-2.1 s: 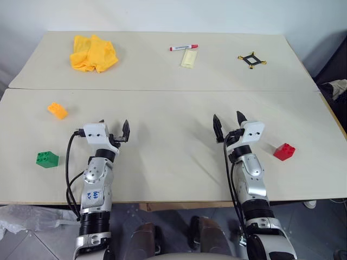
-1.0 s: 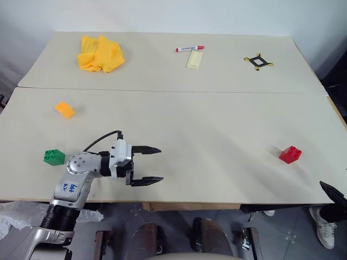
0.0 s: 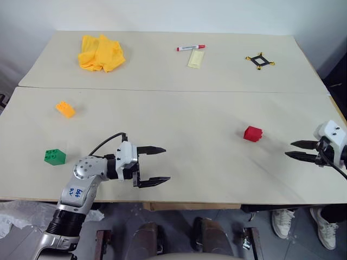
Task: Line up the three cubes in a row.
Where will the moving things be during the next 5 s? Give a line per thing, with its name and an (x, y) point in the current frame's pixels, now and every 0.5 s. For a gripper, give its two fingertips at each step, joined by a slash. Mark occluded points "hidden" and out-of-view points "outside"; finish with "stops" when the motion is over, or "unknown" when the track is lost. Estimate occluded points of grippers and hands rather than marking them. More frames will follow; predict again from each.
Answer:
green cube: (55, 157) (55, 157) (55, 156) (56, 155) (57, 155) (57, 155) (59, 153) (59, 154) (59, 153) (60, 153) (57, 155)
orange cube: (66, 109) (66, 109) (66, 108) (67, 108) (67, 107) (69, 106) (70, 106) (70, 106) (71, 106) (71, 105) (68, 107)
left gripper: (166, 151)/(170, 178) (166, 149)/(170, 176) (165, 147)/(170, 174) (165, 148)/(170, 175) (163, 148)/(169, 174) (161, 145)/(168, 172) (162, 145)/(169, 171) (163, 144)/(169, 171) (163, 144)/(169, 170) (162, 144)/(168, 171) (160, 142)/(165, 170)
right gripper: (285, 153)/(291, 144) (268, 141)/(272, 133) (252, 131)/(254, 129) (238, 139)/(239, 137) (230, 143)/(233, 139) (250, 132)/(259, 121) (247, 127)/(250, 125) (255, 126)/(257, 124) (256, 136)/(259, 134) (259, 151)/(263, 147) (274, 144)/(286, 125)

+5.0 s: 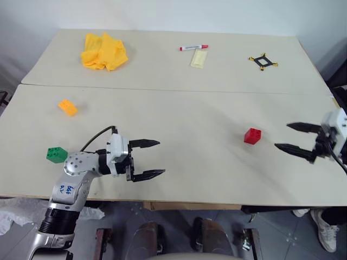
red cube: (252, 136) (239, 133) (216, 128) (198, 131) (193, 137) stops
green cube: (57, 155) (54, 157) (51, 159) (51, 158) (52, 158) (56, 154) (55, 155) stops
orange cube: (68, 107) (64, 109) (60, 110) (62, 109) (62, 109) (67, 107) (66, 107) stops
left gripper: (160, 142)/(165, 170) (158, 145)/(163, 171) (150, 147)/(158, 173) (133, 148)/(146, 170) (100, 157)/(120, 171) (14, 210)/(46, 200) (15, 112)/(48, 112) (39, 101)/(67, 101) (50, 95)/(77, 95) (47, 86)/(75, 86) (1, 165)/(34, 166)
right gripper: (274, 144)/(286, 125) (243, 137)/(250, 120) (212, 134)/(218, 120) (195, 139)/(197, 122) (195, 150)/(194, 126) (203, 170)/(202, 140) (203, 143)/(209, 116) (202, 144)/(209, 118) (203, 145)/(210, 120) (203, 146)/(210, 121) (196, 153)/(200, 126)

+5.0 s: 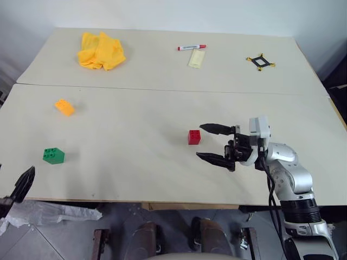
green cube: (54, 156) (60, 154) (68, 151) (76, 149) (157, 136) (161, 138) stops
left gripper: (1, 165)/(34, 166) (19, 173)/(46, 174) (43, 159)/(64, 161) (67, 146)/(83, 148) (158, 128)/(159, 141) (163, 127)/(163, 144) (100, 127)/(115, 142) (28, 143)/(57, 144) (26, 119)/(55, 120) (47, 101)/(72, 103) (59, 106)/(83, 105)
right gripper: (196, 153)/(200, 126) (194, 158)/(197, 129) (194, 159)/(198, 130) (194, 160)/(198, 132) (218, 158)/(228, 132) (220, 160)/(232, 135) (205, 157)/(215, 130) (196, 156)/(202, 127) (194, 154)/(199, 124) (194, 154)/(200, 125) (194, 155)/(202, 128)

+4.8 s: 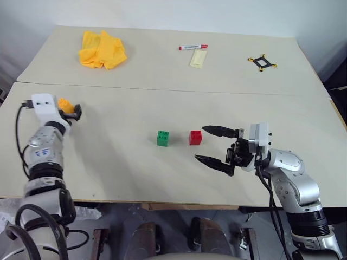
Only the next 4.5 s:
orange cube: (66, 106) (74, 105) (77, 103) (85, 103) (97, 105) (123, 121) (139, 133) (142, 136) (139, 136) (133, 136)
left gripper: (54, 105)/(79, 105) (65, 106)/(88, 106) (66, 103)/(90, 103) (77, 102)/(99, 105) (90, 105)/(106, 109) (119, 118)/(129, 129) (135, 125)/(144, 141) (138, 130)/(147, 143) (135, 131)/(140, 142) (131, 128)/(133, 146)
right gripper: (194, 155)/(202, 128) (195, 155)/(202, 128) (195, 158)/(202, 131) (195, 158)/(202, 131) (195, 158)/(202, 131) (199, 160)/(206, 134) (201, 163)/(209, 137) (202, 165)/(209, 138) (207, 167)/(214, 140) (214, 173)/(219, 145)

